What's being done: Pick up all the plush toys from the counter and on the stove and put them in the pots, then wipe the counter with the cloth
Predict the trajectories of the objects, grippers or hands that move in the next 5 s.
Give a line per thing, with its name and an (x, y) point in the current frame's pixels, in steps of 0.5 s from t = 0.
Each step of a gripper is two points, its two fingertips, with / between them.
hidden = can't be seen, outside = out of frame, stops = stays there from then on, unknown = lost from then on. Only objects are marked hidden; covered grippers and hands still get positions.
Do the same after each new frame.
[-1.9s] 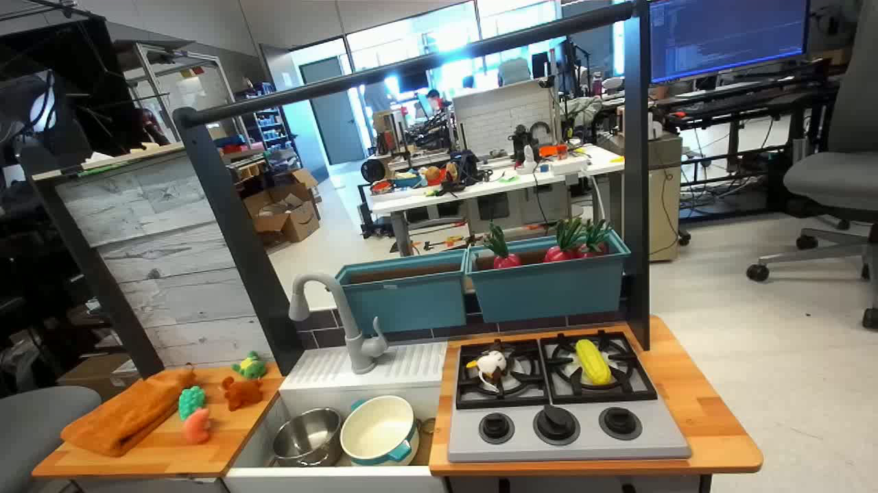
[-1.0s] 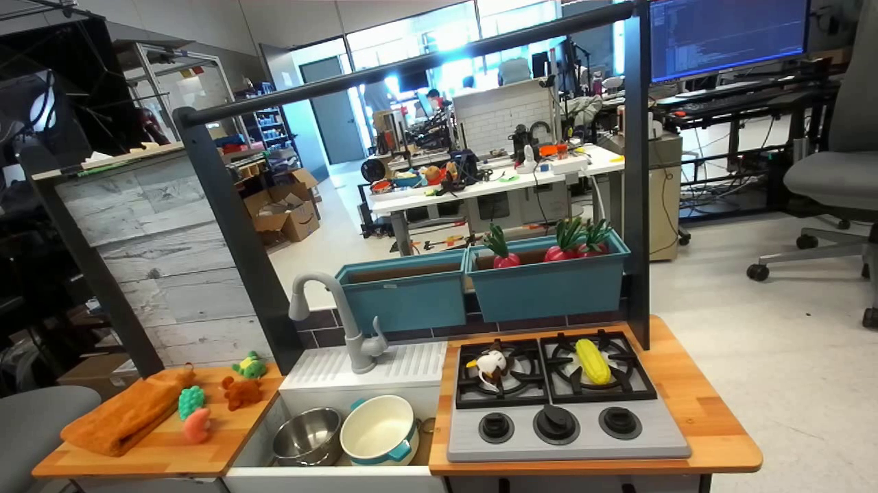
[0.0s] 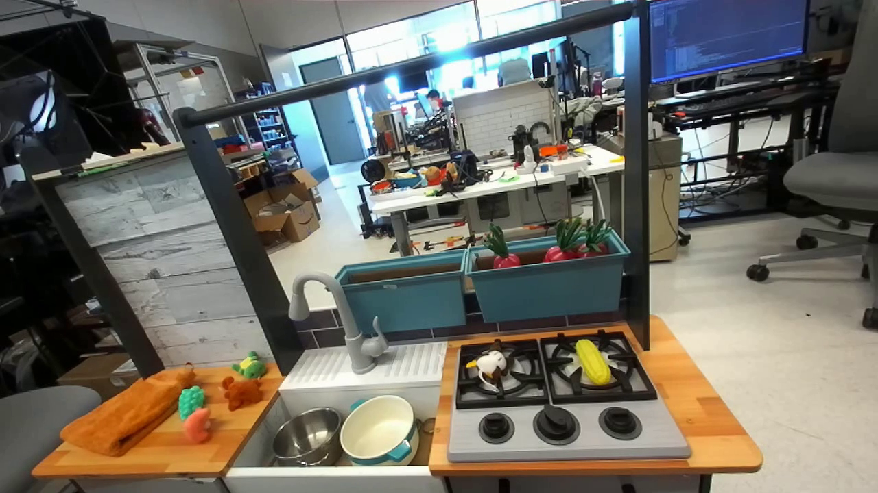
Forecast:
brown plush animal: (243, 393) (243, 393) (243, 393) (243, 393) (243, 393) (243, 393) (243, 393) (241, 393) (235, 392) (216, 376) (241, 365)
gripper: outside outside (60, 272)/outside (148, 331)/(74, 331) (173, 337)/(104, 336) (228, 369)/(169, 372) (245, 399)/(191, 404) (241, 407)/(208, 409) (220, 407)/(216, 407) (199, 397)/(198, 398) (212, 376)/(211, 376)

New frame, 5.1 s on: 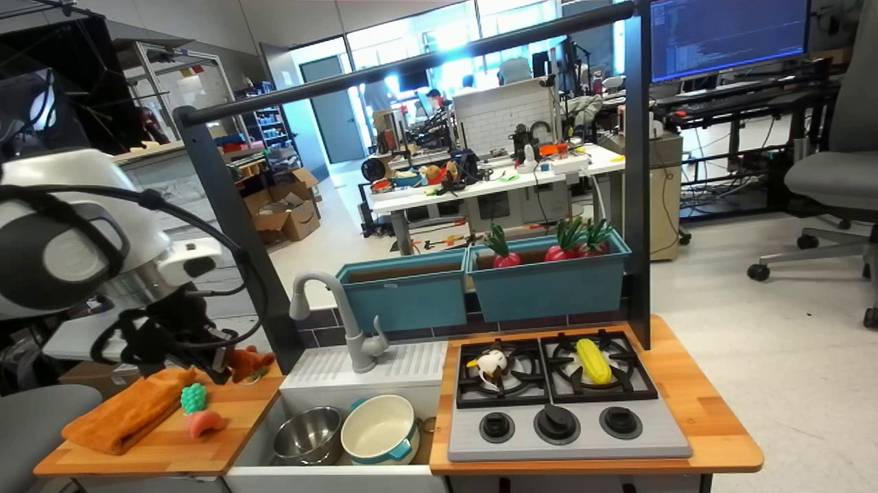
brown plush animal: (246, 364) (316, 413) (307, 434) stops
pink plush toy: (206, 423) (206, 423) (206, 423) (206, 423) (206, 423) (206, 423) (207, 421) (208, 411) (259, 406) (359, 417) (389, 416)
gripper: (224, 381)/(223, 381) (291, 411)/(278, 408) (259, 400)/(218, 394) (235, 386)/(184, 382) (236, 390)/(185, 386) (232, 417)/(181, 415) (230, 421)/(194, 422) (217, 416)/(206, 416) (262, 408)/(255, 407) (376, 425)/(370, 422) (399, 413)/(393, 409)

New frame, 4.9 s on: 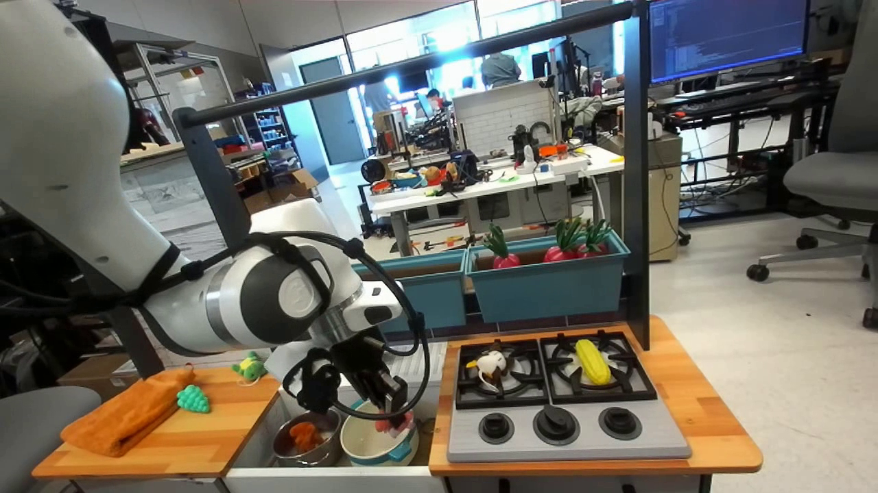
pink plush toy: (392, 419) (380, 406) (375, 422) (372, 440) stops
white and brown plush animal: (488, 366) (488, 366) (488, 366) (488, 366) (488, 366) (488, 366) (488, 366) (488, 368) (487, 365) (456, 358) (398, 364)
gripper: (400, 423)/(394, 420) (387, 408)/(375, 400) (362, 419)/(336, 396) (366, 398)/(342, 371) (416, 387)/(387, 364) (512, 363)/(472, 337) (478, 363)/(444, 335) (506, 376)/(473, 344) (500, 374)/(480, 358) (474, 366)/(467, 362) (396, 371)/(390, 369)

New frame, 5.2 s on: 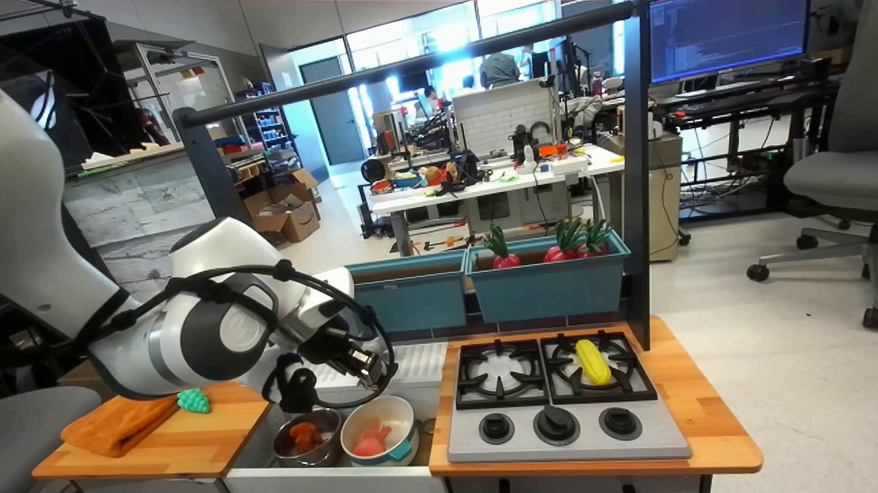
white and brown plush animal: (372, 371) (368, 408) (391, 434) stops
gripper: (381, 384)/(374, 382) (379, 418)/(359, 412) (411, 393)/(376, 382) (490, 345)/(451, 342) (473, 357)/(427, 351) (458, 341)/(406, 329) (483, 341)/(428, 338) (602, 305)/(533, 309) (643, 323)/(568, 322) (650, 339)/(575, 340) (657, 349)/(582, 350)

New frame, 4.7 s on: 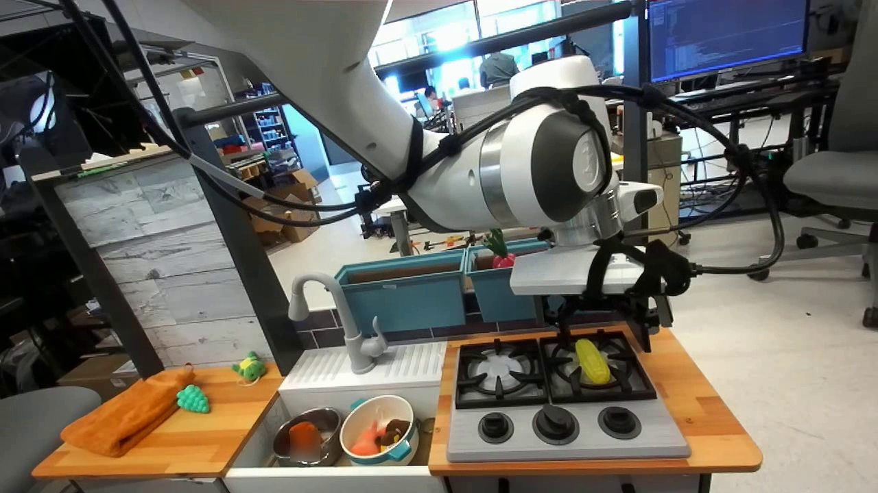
gripper: (647, 348)/(574, 347) (687, 357)/(607, 367) (620, 373)/(549, 365) (625, 367)/(556, 361) (631, 372)/(564, 369) (633, 359)/(568, 362) (632, 357)/(568, 359) (634, 364)/(569, 363) (636, 355)/(572, 353) (636, 355)/(573, 351) (638, 367)/(575, 361)

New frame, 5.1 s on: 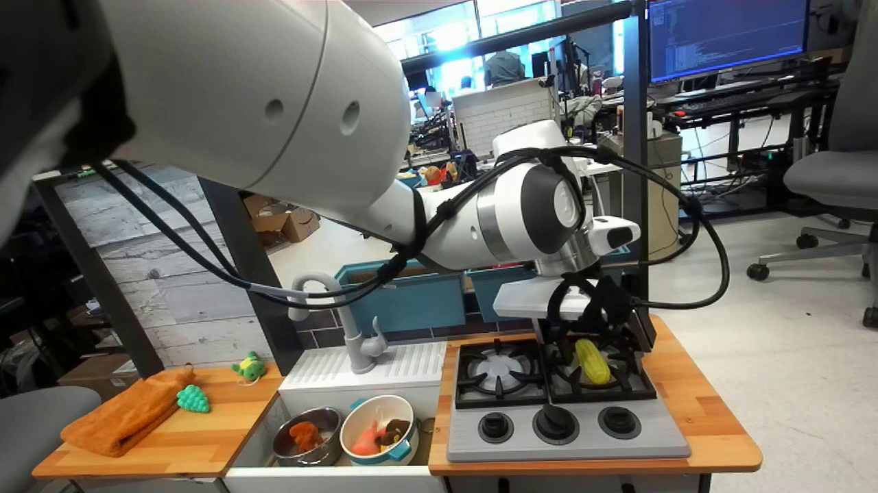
gripper: (638, 370)/(575, 364) (619, 379)/(586, 375) (610, 387)/(607, 387) (603, 363)/(603, 363) (555, 320)/(547, 320) (457, 325)/(457, 325) (409, 338)/(391, 342) (431, 330)/(394, 341) (341, 315)/(298, 342) (281, 317)/(231, 341) (280, 352)/(229, 378)

